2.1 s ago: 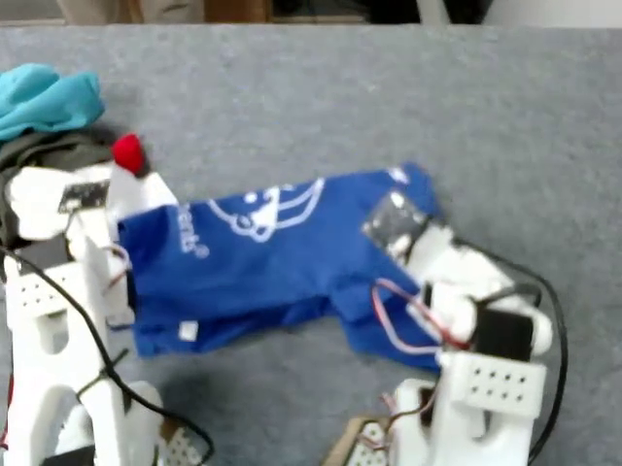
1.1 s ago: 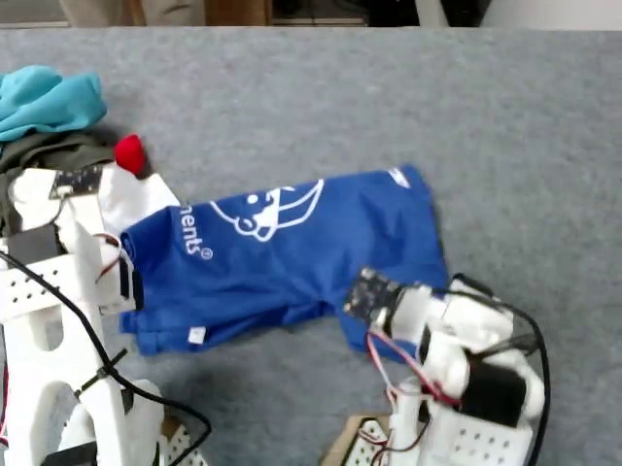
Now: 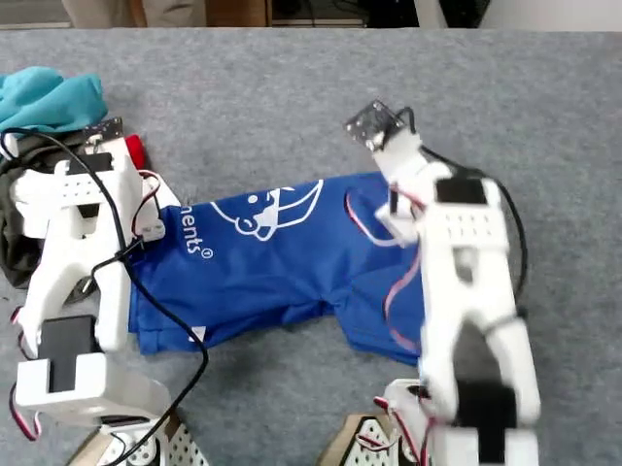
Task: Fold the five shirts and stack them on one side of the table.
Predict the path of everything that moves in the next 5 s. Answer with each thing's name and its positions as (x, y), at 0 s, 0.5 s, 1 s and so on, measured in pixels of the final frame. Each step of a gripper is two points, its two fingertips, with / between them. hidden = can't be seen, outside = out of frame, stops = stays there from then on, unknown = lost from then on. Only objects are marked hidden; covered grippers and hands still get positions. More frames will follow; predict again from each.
blue printed shirt: (290, 260) (293, 260) (303, 259) (299, 260) (299, 260) (299, 260) (299, 260) (298, 260) (295, 257) (290, 255) (284, 253)
left gripper: (134, 231)/(165, 223) (152, 227)/(158, 225) (152, 223)/(158, 221) (115, 210)/(146, 204) (108, 247)/(135, 239) (107, 265)/(132, 255) (111, 269)/(134, 259) stops
right gripper: (400, 206)/(422, 190) (404, 198)/(411, 193) (420, 196)/(427, 191) (426, 184)/(447, 163) (408, 278)/(417, 251) (397, 320)/(399, 294) (391, 328)/(391, 307) (387, 318)/(388, 312) (400, 282)/(401, 275) (392, 244)/(394, 237) (384, 207)/(387, 199)

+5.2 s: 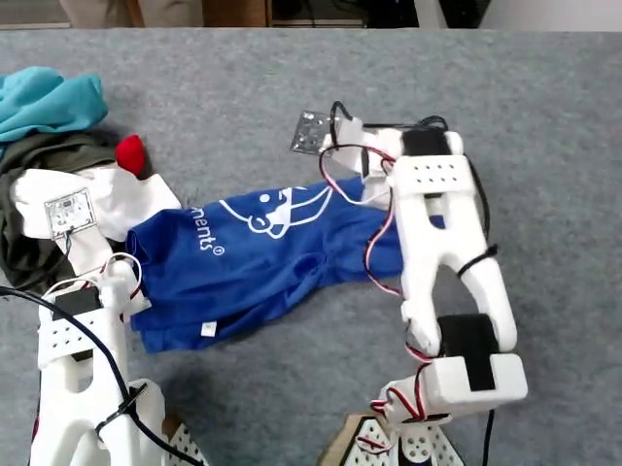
blue printed shirt: (282, 252) (282, 252) (282, 252) (282, 252) (282, 252) (282, 252) (282, 252) (311, 245) (334, 240) (349, 235) (354, 232)
left gripper: (111, 269)/(134, 259) (109, 267)/(134, 257) (109, 270)/(142, 260) (121, 293)/(153, 285) (132, 291)/(156, 285) (144, 288)/(159, 285) (155, 285)/(162, 285) (238, 255)/(245, 256) (316, 209)/(323, 211) (385, 211)/(392, 213) (403, 209)/(415, 210)
right gripper: (381, 192)/(384, 183) (400, 212)/(414, 190) (455, 221)/(476, 206) (479, 243)/(502, 234) (479, 244)/(501, 235) (479, 244)/(501, 236) (478, 245)/(501, 236) (482, 245)/(505, 239) (494, 248)/(517, 246) stops

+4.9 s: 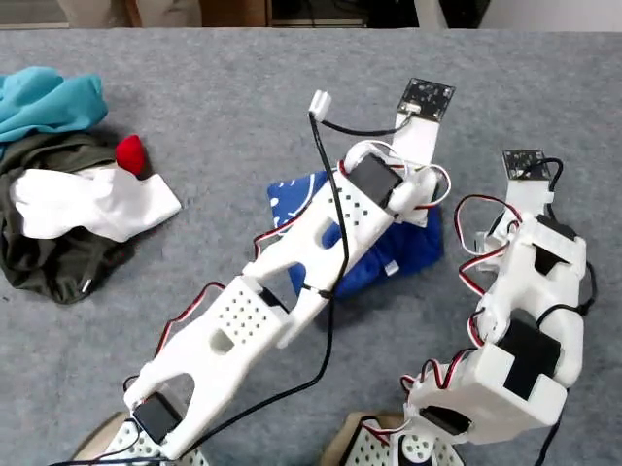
left gripper: (401, 210)/(408, 212) (410, 204)/(442, 204) (277, 102)/(311, 93) (201, 139)/(238, 136) (136, 212)/(173, 212) (135, 257)/(170, 258) (138, 265)/(171, 265) stops
right gripper: (496, 248)/(519, 247) (496, 249)/(519, 249) (496, 249)/(519, 249) (496, 250)/(519, 249) (477, 244)/(500, 238) (431, 229)/(454, 215) (386, 219)/(408, 204) (407, 235)/(423, 220) (444, 258)/(454, 243) (445, 267)/(454, 255) (438, 272)/(446, 264)

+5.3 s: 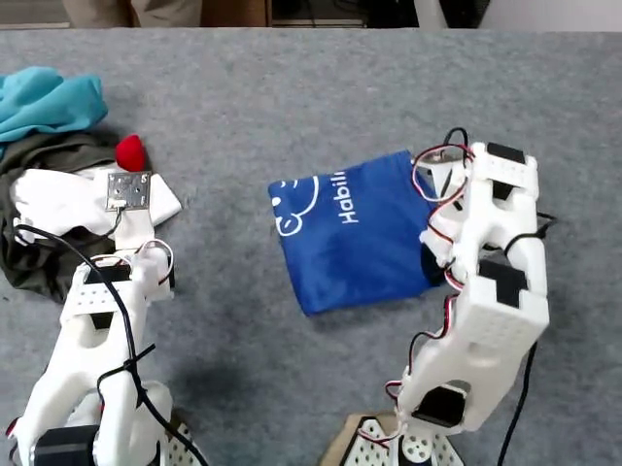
left gripper: (138, 266)/(171, 266) (173, 206)/(204, 200) (248, 207)/(275, 201) (277, 208)/(290, 204) (283, 199)/(294, 197) (278, 199)/(288, 197) (272, 196)/(294, 194) (267, 201)/(295, 198) (262, 215)/(288, 212) (267, 212)/(288, 210) (271, 210)/(288, 208)
right gripper: (433, 276)/(441, 269) (433, 190)/(455, 177) (412, 182)/(429, 172) (414, 169)/(422, 165) (413, 162)/(420, 157) (412, 169)/(426, 161) (439, 150)/(461, 141) (447, 175)/(471, 163) (433, 239)/(455, 225) (441, 239)/(459, 227) (448, 239)/(463, 229)

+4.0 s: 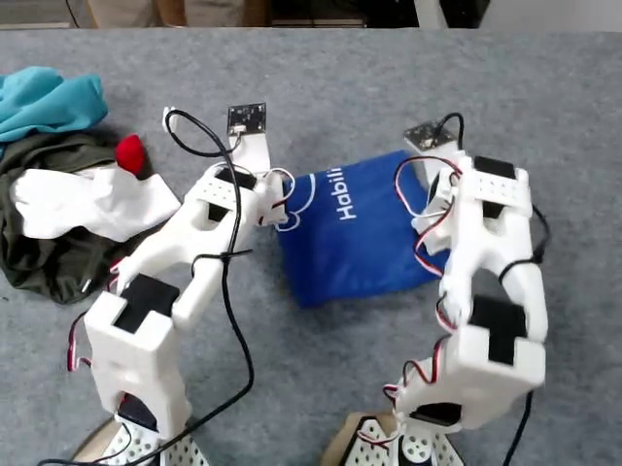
blue printed shirt: (363, 230) (367, 230) (371, 230) (372, 230) (372, 230) (372, 230) (372, 230) (374, 228) (378, 221) (382, 215) (478, 187)
left gripper: (262, 215)/(288, 212) (267, 212)/(288, 210) (271, 210)/(288, 208) (268, 205)/(286, 203) (245, 202)/(266, 199) (225, 205)/(250, 203) stops
right gripper: (433, 239)/(455, 225) (441, 239)/(459, 227) (448, 239)/(463, 229) (454, 236)/(472, 227) (486, 241)/(510, 235) (482, 267)/(507, 270) (447, 264)/(469, 276) (429, 243)/(448, 256) (432, 233)/(444, 242) (434, 223)/(440, 228) (529, 192)/(535, 198)

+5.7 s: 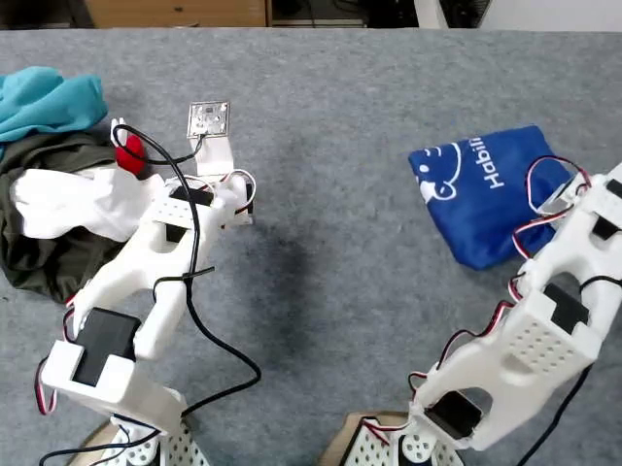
white shirt: (91, 203) (91, 203) (92, 204) (93, 205) (34, 121) (3, 78) (88, 101) (209, 210) (246, 283) (243, 298) (243, 303)
teal shirt: (45, 102) (45, 102) (44, 102) (43, 102) (34, 73) (19, 115) hidden (19, 116) stops
dark olive shirt: (56, 216) (56, 216) (56, 216) (56, 216) (44, 194) (49, 239) stops
left gripper: (222, 208)/(248, 206) (190, 194)/(218, 184) (118, 198)/(139, 189) (47, 202)/(60, 194) (5, 102)/(12, 97) outside (61, 83)/(69, 79) (210, 165)/(219, 165) (189, 257)/(216, 262) (111, 253)/(171, 245) (79, 265)/(131, 251)
right gripper: (556, 204)/(563, 211) (577, 188)/(591, 204) (524, 178)/(539, 190) (470, 167)/(488, 177) (470, 167)/(488, 177) (468, 173)/(486, 183) (468, 177)/(486, 187) (466, 179)/(484, 188) (453, 186)/(472, 193) (387, 223)/(409, 221) (320, 264)/(341, 254)

